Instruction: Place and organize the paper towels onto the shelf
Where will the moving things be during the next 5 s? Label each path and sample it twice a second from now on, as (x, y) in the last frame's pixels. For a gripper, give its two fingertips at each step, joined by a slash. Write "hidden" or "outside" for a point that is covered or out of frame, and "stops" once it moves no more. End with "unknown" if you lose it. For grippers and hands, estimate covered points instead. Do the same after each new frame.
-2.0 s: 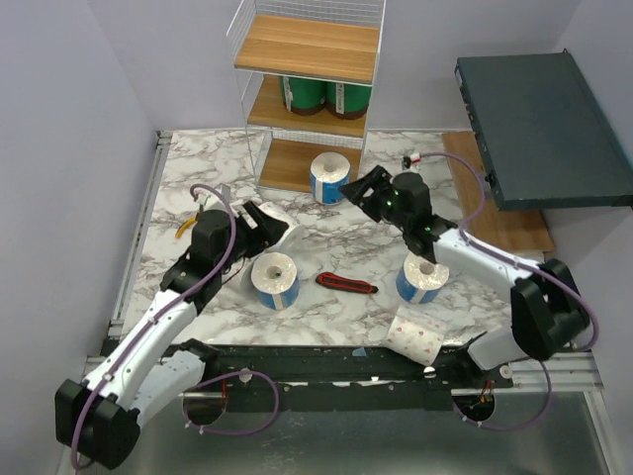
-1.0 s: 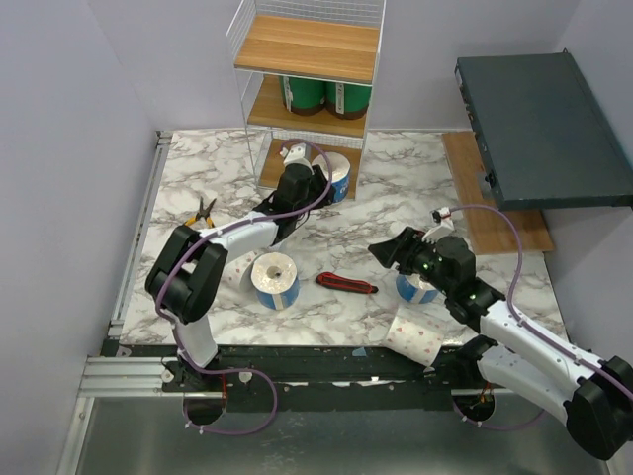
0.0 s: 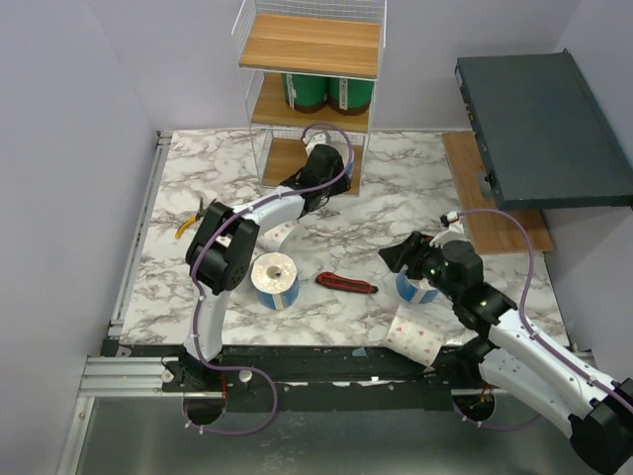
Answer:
blue-wrapped paper roll: (335, 167) (335, 167) (335, 167) (335, 167) (335, 167) (336, 164) (337, 158) (337, 155) (337, 155) (337, 155) (342, 150)
robot's left gripper: (338, 182)/(347, 180) (324, 195)/(335, 191) (319, 191)/(331, 173) (334, 180)/(337, 172) (330, 181)/(332, 178) (336, 171)/(337, 168) (340, 167)/(342, 164) (337, 170)/(338, 168) (317, 162)/(318, 159) (321, 156)/(322, 153) (327, 151)/(328, 148)

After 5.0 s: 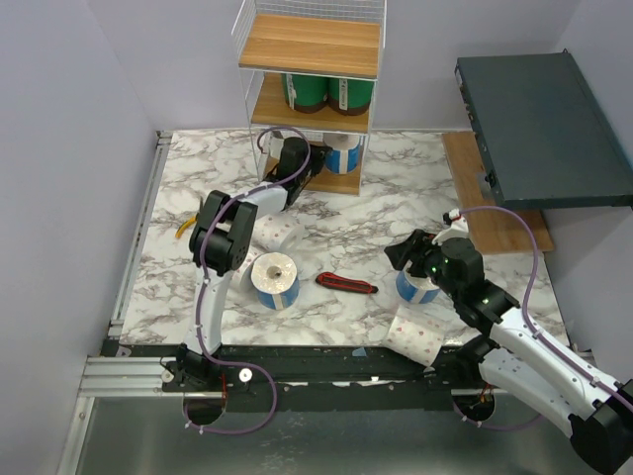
robot's left gripper: (327, 151)/(328, 148) (330, 146)/(331, 143) (328, 155)/(329, 151) (312, 161)/(313, 157) (294, 209)/(310, 191) (243, 238)/(266, 222) (232, 256)/(258, 243) (227, 261)/(253, 247) (224, 263)/(249, 249) (226, 266)/(250, 252) (229, 268)/(252, 254)
robot's right gripper: (388, 247)/(407, 251) (388, 249)/(407, 253) (387, 249)/(407, 253) (387, 246)/(406, 249) (387, 245)/(406, 249) (372, 254)/(391, 256) (310, 257)/(331, 252) (291, 263)/(316, 256) (281, 276)/(305, 267) (276, 274)/(299, 265) (279, 273)/(294, 267)

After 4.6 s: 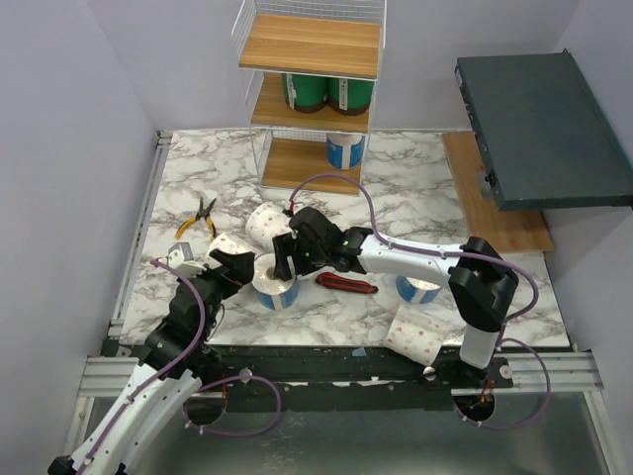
blue-wrapped paper roll: (275, 281) (281, 280) (306, 261) (327, 222) (325, 200) (318, 185) (310, 169) (305, 163) stops
robot's left gripper: (227, 267)/(251, 253) (229, 268)/(252, 254) (233, 267)/(256, 253) (239, 268)/(261, 254) (244, 267)/(266, 254) (248, 266)/(270, 253) (249, 265)/(271, 252) (249, 265)/(271, 252) (249, 265)/(271, 252) (250, 265)/(272, 252) (250, 260)/(273, 247)
robot's right gripper: (277, 275)/(299, 266) (282, 271)/(296, 266) (311, 254)/(324, 249) (343, 217)/(357, 216) (334, 189)/(347, 190) (327, 169)/(339, 172) (318, 166)/(329, 169) (313, 161)/(324, 164) (312, 160)/(325, 163) (308, 156)/(328, 162) (304, 154)/(328, 160)

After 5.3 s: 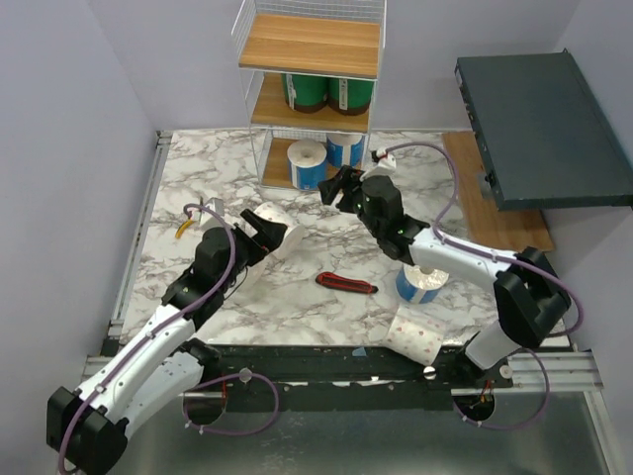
blue-wrapped paper roll: (307, 164) (307, 164) (307, 164) (307, 164) (307, 163) (309, 160) (309, 155) (306, 150) stops
robot's left gripper: (262, 240)/(284, 225) (288, 201)/(301, 191) (292, 179)/(309, 172) (295, 176)/(298, 173) (308, 180)/(308, 180) (313, 174)/(313, 174) (317, 165)/(317, 165) (316, 157)/(316, 157) (298, 166)/(298, 166) (289, 158)/(289, 158) (294, 153)/(294, 153)
robot's right gripper: (321, 183)/(343, 187) (347, 230)/(366, 231) (352, 242)/(370, 241) (354, 244)/(372, 243) (357, 245)/(375, 244) (360, 245)/(379, 245) (362, 245)/(381, 246) stops

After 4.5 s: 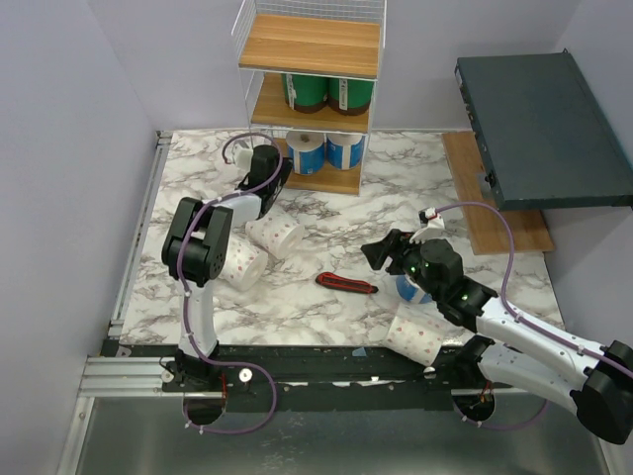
robot's left gripper: (289, 158)/(289, 158) (294, 154)/(294, 154) (296, 147)/(296, 147) (299, 147)/(299, 147) (304, 153)/(304, 153) (296, 162)/(296, 162) (273, 210)/(280, 205) (251, 245)/(271, 232) (253, 258)/(269, 242) stops
robot's right gripper: (364, 246)/(384, 246) (365, 247)/(385, 248) (366, 247)/(386, 248) (366, 247)/(386, 248) (366, 247)/(387, 248) (367, 244)/(388, 245) (377, 238)/(401, 243) (399, 226)/(428, 234) (399, 255)/(425, 262) (399, 266)/(422, 271) (403, 265)/(417, 268)

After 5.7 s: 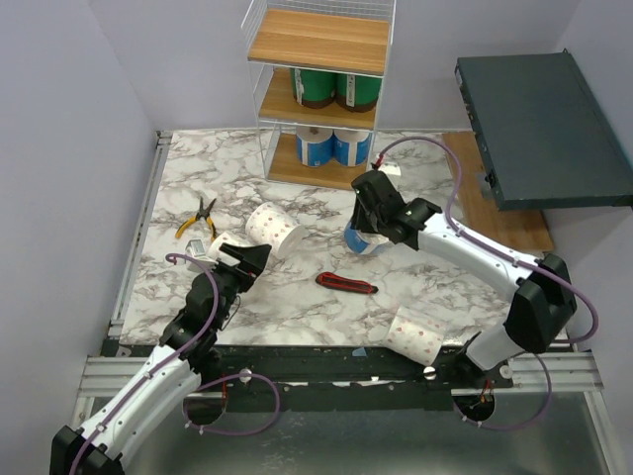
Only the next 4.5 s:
blue-wrapped paper roll: (369, 232) (356, 235) (351, 237) (351, 237) (351, 237) (349, 238) (348, 238) (350, 228) stops
robot's right gripper: (356, 219)/(369, 220) (345, 220)/(357, 224) (339, 211)/(364, 217) (357, 214)/(382, 212) (354, 224)/(375, 220) (358, 226)/(370, 224) (363, 233)/(373, 238) (359, 220)/(371, 232) (355, 216)/(381, 228) (350, 217)/(376, 217)

